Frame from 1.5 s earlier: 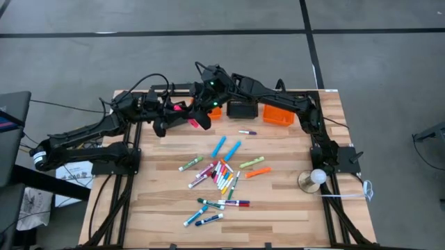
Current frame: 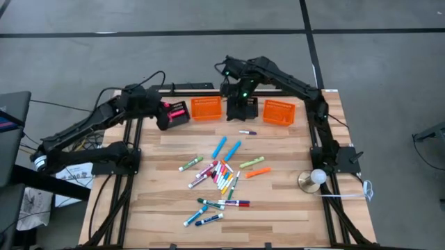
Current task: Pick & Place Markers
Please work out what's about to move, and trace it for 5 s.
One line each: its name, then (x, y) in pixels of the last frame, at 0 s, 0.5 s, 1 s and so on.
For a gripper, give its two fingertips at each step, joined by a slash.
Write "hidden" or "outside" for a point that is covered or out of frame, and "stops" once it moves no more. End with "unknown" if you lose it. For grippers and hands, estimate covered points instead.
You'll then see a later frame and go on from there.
robot's left gripper: (173, 106)/(174, 108) (174, 109)/(176, 111) (177, 104)/(178, 106) (178, 108)/(179, 110) (176, 110)/(177, 112) (177, 112)/(178, 114) (179, 112)/(179, 114) (179, 111)/(180, 115) (175, 98)/(178, 104) (168, 102)/(171, 108) (176, 109)/(178, 116)
robot's right gripper: (228, 120)/(228, 114) (237, 107)/(237, 101) (240, 120)/(239, 115) (243, 120)/(243, 116) (247, 123)/(246, 119) (246, 127)/(245, 123) (246, 127)/(245, 122) (246, 127)/(245, 123) (245, 128)/(244, 124) (237, 136)/(235, 131) (234, 135)/(234, 129)

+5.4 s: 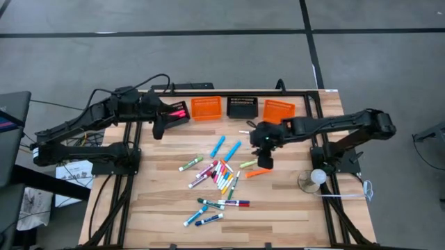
light green highlighter: (252, 162) (252, 162) (252, 162) (252, 162) (252, 162) (251, 158) (249, 152) (248, 145) (238, 121) (222, 109) (213, 108)
robot's left gripper: (178, 110)/(180, 116) (179, 110)/(181, 117) (179, 110)/(181, 117) (179, 110)/(181, 117) (180, 110)/(182, 117) (180, 110)/(182, 117) (180, 110)/(182, 117) (180, 110)/(182, 117) (182, 111)/(183, 118) (194, 110)/(193, 117) (206, 110)/(205, 118)
robot's right gripper: (252, 154)/(252, 148) (257, 163)/(256, 158) (258, 165)/(257, 160) (256, 163)/(254, 158) (255, 165)/(254, 161) (254, 165)/(253, 160) (254, 161)/(254, 159) (254, 156)/(254, 154) (237, 128)/(238, 127) (220, 114)/(221, 112) (207, 111)/(208, 109)

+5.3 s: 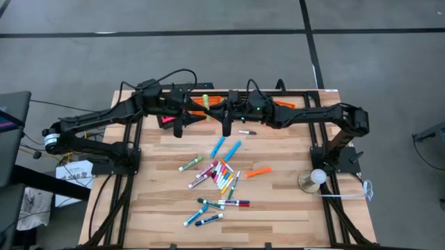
light green highlighter: (207, 108) (206, 108) (206, 109) (206, 111) (206, 113) (205, 113) (193, 109) (176, 106) (174, 109) (172, 113) (173, 116)
robot's left gripper: (207, 109)/(206, 117) (205, 107)/(205, 114) (205, 104)/(205, 111) (207, 105)/(207, 112) (212, 111)/(212, 116) (212, 113)/(212, 115) (200, 104)/(200, 106) (178, 106)/(180, 107) (177, 111)/(179, 113) stops
robot's right gripper: (204, 113)/(204, 111) (204, 113)/(205, 112) (203, 115)/(204, 113) (203, 117)/(204, 115) (204, 117)/(204, 115) (204, 119)/(205, 115) (214, 129)/(217, 119) (223, 133)/(225, 122) stops

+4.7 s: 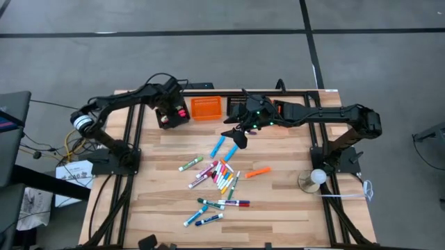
robot's left gripper: (175, 112)/(176, 114) (176, 113)/(176, 115) (176, 113)/(177, 115) (174, 109)/(177, 114) (174, 95)/(176, 100) (164, 94)/(166, 99) (170, 96)/(172, 101) (174, 97)/(176, 101) stops
robot's right gripper: (221, 135)/(223, 124) (221, 135)/(223, 124) (221, 135)/(223, 124) (221, 135)/(223, 124) (222, 136)/(224, 125) (222, 138)/(224, 127) (237, 149)/(237, 136) (260, 167)/(259, 155) (261, 170)/(266, 161) (252, 173)/(263, 174) (246, 171)/(257, 178)

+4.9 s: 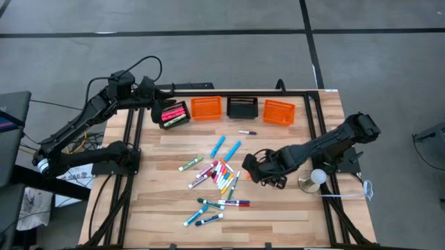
orange highlighter: (258, 172) hidden hidden (258, 172) (257, 172) (258, 173) (257, 169) (246, 145) (229, 113) (217, 104) (213, 105)
robot's left gripper: (174, 96)/(176, 101) (174, 96)/(176, 101) (174, 96)/(176, 101) (174, 96)/(176, 101) (174, 96)/(176, 101) (174, 95)/(176, 101) (174, 95)/(176, 100) (175, 96)/(177, 101) (182, 100)/(182, 106) (190, 103)/(189, 109) (204, 99)/(203, 105)
robot's right gripper: (250, 172)/(260, 179) (249, 172)/(260, 178) (254, 166)/(264, 173) (255, 170)/(265, 177) (252, 174)/(261, 180) (258, 172)/(261, 173) (258, 170)/(260, 170) (244, 146)/(246, 146) (225, 113)/(227, 111) (211, 105)/(212, 103) (210, 108)/(211, 106)

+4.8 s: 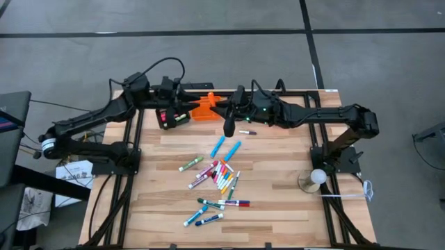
orange highlighter: (213, 105) (213, 105) (213, 105) (211, 106) (209, 108) (196, 104) (182, 101) (171, 101) (171, 113) (173, 116) (174, 117)
robot's left gripper: (201, 99)/(200, 105) (206, 98)/(206, 104) (211, 100)/(211, 106) (213, 100)/(212, 106) (213, 101)/(213, 107) (213, 102)/(213, 105) (193, 80)/(194, 82) (178, 98)/(180, 101) (176, 110)/(177, 112) (177, 112)/(178, 114) (178, 113)/(179, 116)
robot's right gripper: (210, 107)/(211, 105) (210, 108)/(211, 106) (210, 108)/(211, 106) (208, 110)/(209, 108) (206, 112)/(207, 110) (206, 113)/(208, 109) (215, 127)/(218, 117) (219, 130)/(222, 121) stops

